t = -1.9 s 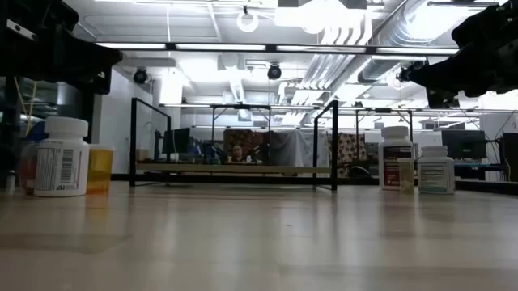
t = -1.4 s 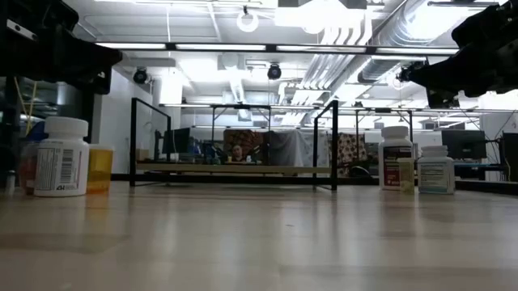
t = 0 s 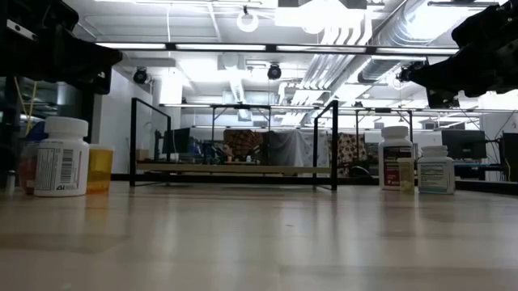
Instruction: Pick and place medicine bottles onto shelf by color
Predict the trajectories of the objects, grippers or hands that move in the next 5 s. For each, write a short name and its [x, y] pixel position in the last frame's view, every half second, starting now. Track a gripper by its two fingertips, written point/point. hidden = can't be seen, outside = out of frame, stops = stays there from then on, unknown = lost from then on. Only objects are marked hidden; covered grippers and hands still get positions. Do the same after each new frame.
white bottle with red label: [396, 158] [396, 158] [396, 158] [396, 158] [396, 158] [396, 158] [396, 158] [396, 158] [396, 158] [396, 158] [392, 145]
robot's right gripper: [410, 78]/[410, 78] [411, 78]/[411, 78] [411, 78]/[411, 78] [410, 78]/[410, 78] [410, 78]/[410, 78] [406, 43]/[406, 43] [387, 46]/[390, 51] [381, 99]/[407, 106] [374, 125]/[402, 132] [374, 135]/[402, 140] [383, 138]/[400, 140]

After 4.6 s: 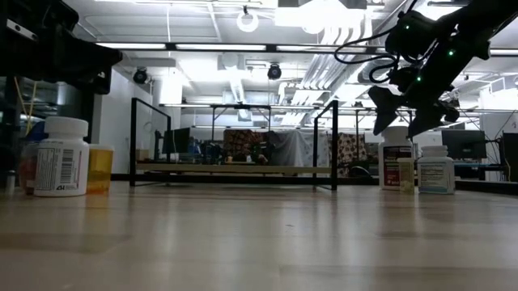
white bottle with red label: [396, 158] [391, 141] [355, 93] [307, 86] [290, 121] [290, 135] [292, 137] [295, 138] stops
robot's right gripper: [375, 135]/[401, 139] [382, 136]/[399, 138] [352, 49]/[366, 54] [285, 58]/[292, 64] [281, 108]/[286, 109] [275, 115]/[282, 118] [279, 118]/[287, 120] [283, 121]/[293, 122] stops

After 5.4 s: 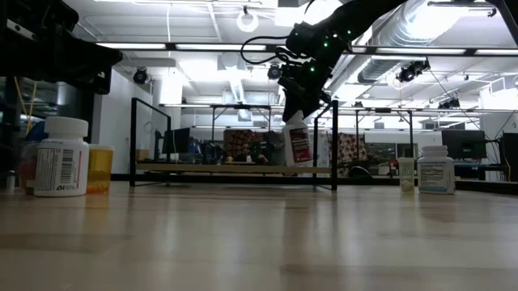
robot's left gripper: [122, 60]/[121, 59] [122, 60]/[121, 59] [122, 60]/[121, 59] [122, 60]/[121, 59] [122, 58]/[122, 58] [122, 44]/[122, 44] [121, 20]/[121, 19] [146, 37]/[133, 17] [170, 30]/[156, 4] [115, 113]/[124, 106] [95, 122]/[107, 117]
robot's right gripper: [284, 122]/[295, 123] [282, 121]/[296, 124] [281, 94]/[293, 99] [309, 45]/[313, 60] [352, 3]/[345, 26] [352, 4]/[341, 29] stops

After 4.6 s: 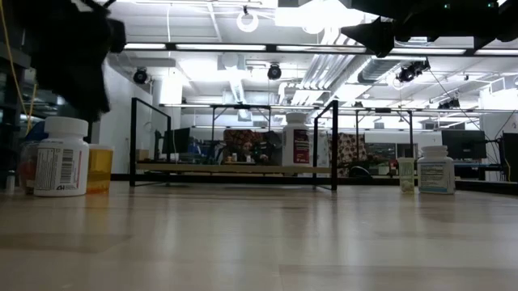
white bottle with barcode: [62, 157] [62, 157] [62, 157] [62, 157] [92, 137] [142, 104] [192, 70] [189, 111] [188, 138] stops
robot's left gripper: [98, 124]/[108, 119] [93, 123]/[105, 118] [72, 139]/[83, 137] [72, 139]/[82, 138] [72, 139]/[78, 138] [124, 79]/[123, 72] [189, 56]/[193, 53] [191, 107]/[194, 107] [190, 123]/[194, 123] stops

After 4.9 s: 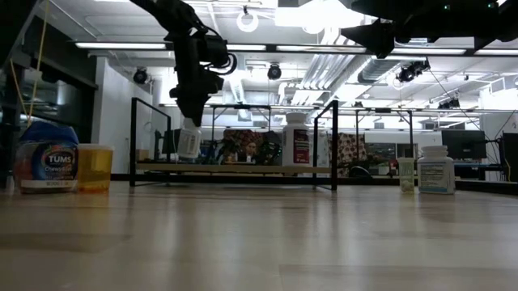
robot's left gripper: [188, 122]/[193, 123] [188, 122]/[194, 123] [188, 122]/[195, 123] [191, 118]/[199, 119] [220, 70]/[230, 67] [244, 11]/outside outside outside outside stops
robot's right gripper: [351, 8]/[341, 32] [351, 8]/[341, 32] [351, 8]/[341, 32] [351, 8]/[341, 32] [351, 8]/[341, 32] [351, 8]/[341, 32] [352, 8]/[341, 32] [352, 0]/[341, 27] [354, 64]/[357, 83] [390, 132]/[399, 138] [398, 165]/[407, 162]

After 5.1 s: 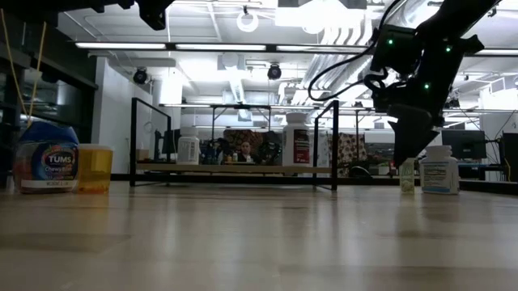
small clear pill vial: [406, 175] [406, 175] [406, 175] [400, 166] [359, 123] [303, 86] [289, 134] [289, 150] stops
robot's right gripper: [398, 165]/[407, 163] [402, 166]/[409, 164] [404, 165]/[408, 164] [402, 160]/[405, 160] [370, 98]/[366, 107] [303, 73]/[306, 74] [285, 131]/[287, 130] [288, 140]/[292, 139] stops

